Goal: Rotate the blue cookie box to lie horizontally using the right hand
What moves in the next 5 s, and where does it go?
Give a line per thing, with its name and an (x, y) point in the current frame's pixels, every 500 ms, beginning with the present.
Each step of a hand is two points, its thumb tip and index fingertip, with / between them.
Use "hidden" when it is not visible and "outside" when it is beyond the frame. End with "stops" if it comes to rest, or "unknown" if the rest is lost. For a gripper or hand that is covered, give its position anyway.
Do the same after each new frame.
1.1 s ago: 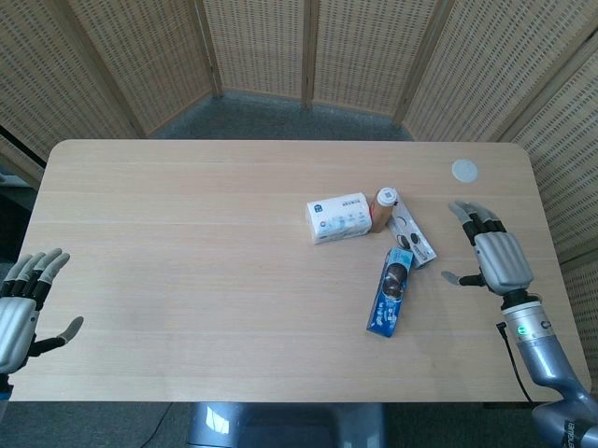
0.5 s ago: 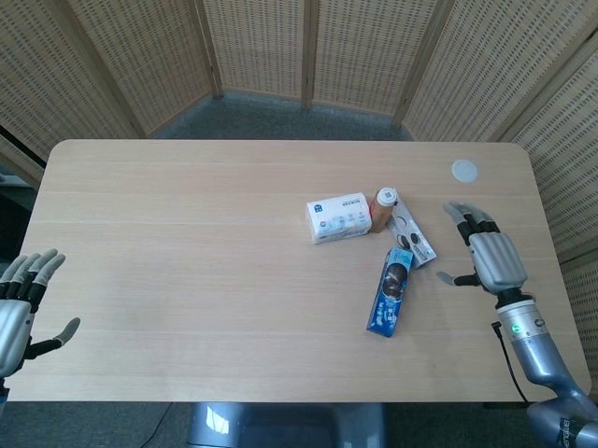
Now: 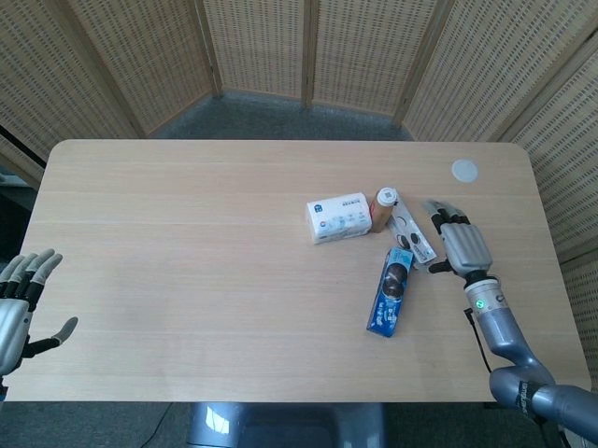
blue cookie box: (390, 292) (390, 292) (390, 292) (388, 275) (383, 259) stops
white cookie box: (409, 230) (409, 230) (409, 230) (413, 228) (418, 224) (420, 223) (420, 223) (418, 225) (425, 221) (435, 202) (431, 178)
left hand: (76, 318)/(62, 256) (72, 318)/(55, 256) (64, 319)/(46, 257) stops
right hand: (415, 265)/(423, 203) (401, 256)/(410, 199) (400, 247)/(413, 197) (409, 238)/(420, 193) (428, 235)/(444, 186) (441, 244)/(455, 191) (434, 251)/(442, 201) (426, 245)/(431, 206) (430, 240)/(437, 212) (439, 227)/(450, 195) (434, 207)/(450, 173)

